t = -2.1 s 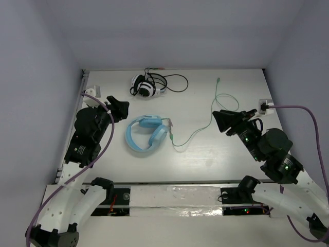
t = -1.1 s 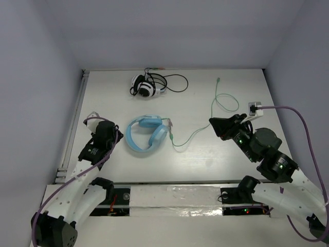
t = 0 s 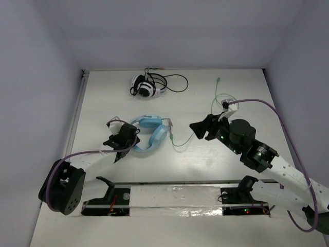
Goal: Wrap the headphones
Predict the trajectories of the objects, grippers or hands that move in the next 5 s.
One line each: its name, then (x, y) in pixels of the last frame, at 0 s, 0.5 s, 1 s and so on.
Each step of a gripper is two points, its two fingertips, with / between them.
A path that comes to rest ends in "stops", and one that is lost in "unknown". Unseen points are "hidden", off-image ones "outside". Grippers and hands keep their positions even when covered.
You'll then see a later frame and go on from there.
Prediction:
blue headphones with green cable: (149, 132) (153, 130) (160, 98) (159, 86) (159, 75) (160, 65) (158, 58) (159, 56) (159, 59) (160, 69) (157, 92)
robot's left gripper: (126, 143)/(134, 138) (130, 137)/(131, 137) (134, 96)/(134, 96) (133, 83)/(134, 83) (137, 75)/(138, 75) (133, 57)/(134, 57) (133, 53)/(134, 53) (135, 50)/(136, 50) (134, 52)/(135, 52) (138, 67)/(138, 66) (138, 100)/(138, 100)
robot's right gripper: (191, 123)/(200, 121) (195, 122)/(195, 122) (185, 126)/(186, 125) (187, 121)/(197, 117) (188, 116)/(200, 111) (189, 114)/(192, 112) (197, 117)/(198, 117) (186, 120)/(196, 116) (185, 116)/(194, 113) (189, 122)/(189, 122) (182, 130)/(182, 130)

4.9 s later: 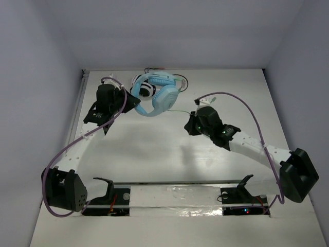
blue headphones with green cable: (158, 93) (154, 89) (164, 111) (172, 137) (176, 142) (177, 145) (178, 141) (180, 130) (178, 127) (177, 127) (178, 124)
robot's left gripper: (138, 100)/(139, 100) (132, 96)/(133, 96) (141, 106)/(142, 107) (156, 123)/(157, 123) (162, 125)/(163, 125) (164, 126)/(164, 126) (166, 122)/(166, 122) (164, 108)/(165, 108) (161, 108)/(162, 108) (158, 110)/(159, 111) (159, 110)/(159, 111)
robot's right gripper: (186, 126)/(186, 126) (170, 147)/(171, 147) (185, 135)/(185, 135) (193, 129)/(194, 128) (198, 118)/(203, 116) (189, 114)/(198, 111) (186, 114)/(200, 111) (183, 123)/(196, 119) (173, 124)/(181, 121) (197, 102)/(197, 102) (209, 105)/(209, 105)

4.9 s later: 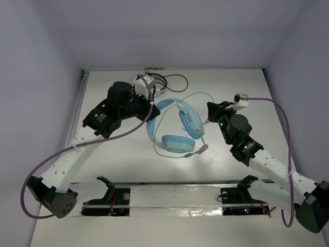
blue headphones with green cable: (178, 127) (177, 112) (178, 105) (179, 95) (179, 93) (176, 85) (167, 78) (167, 106) (171, 136) (175, 148) (175, 148)
robot's left gripper: (159, 111)/(160, 112) (155, 98)/(155, 98) (155, 92)/(156, 93) (154, 82)/(155, 82) (155, 82)/(156, 82) (149, 76)/(150, 76) (141, 79)/(142, 79) (141, 108)/(142, 108) (151, 127)/(152, 127) (155, 133)/(156, 134) (155, 134)/(156, 134)
robot's right gripper: (210, 102)/(210, 102) (191, 121)/(191, 121) (175, 124)/(181, 122) (171, 124)/(178, 122) (169, 117)/(175, 115) (169, 125)/(169, 125) (168, 152)/(168, 152) (174, 152)/(174, 152) (185, 140)/(185, 140) (191, 130)/(193, 129) (195, 117)/(199, 116)

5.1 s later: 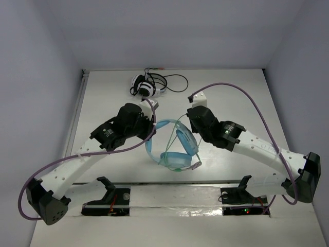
blue headphones with green cable: (175, 146) (176, 138) (179, 124) (180, 117) (184, 103) (190, 100) (209, 105) (221, 99) stops
robot's left gripper: (154, 131)/(155, 131) (157, 122)/(157, 122) (158, 106)/(159, 107) (158, 101)/(159, 102) (160, 98)/(161, 98) (166, 99)/(167, 99) (186, 108)/(187, 107) (200, 100)/(200, 100) (190, 103)/(205, 101) (174, 80)/(191, 79) (144, 98)/(159, 101)
robot's right gripper: (194, 118)/(198, 117) (186, 117)/(192, 115) (182, 117)/(187, 115) (180, 121)/(182, 120) (181, 130)/(181, 130) (184, 133)/(184, 134) (199, 127)/(204, 131) (221, 119)/(221, 120) (237, 113)/(243, 117) (241, 105)/(254, 113) (257, 115)/(267, 119)

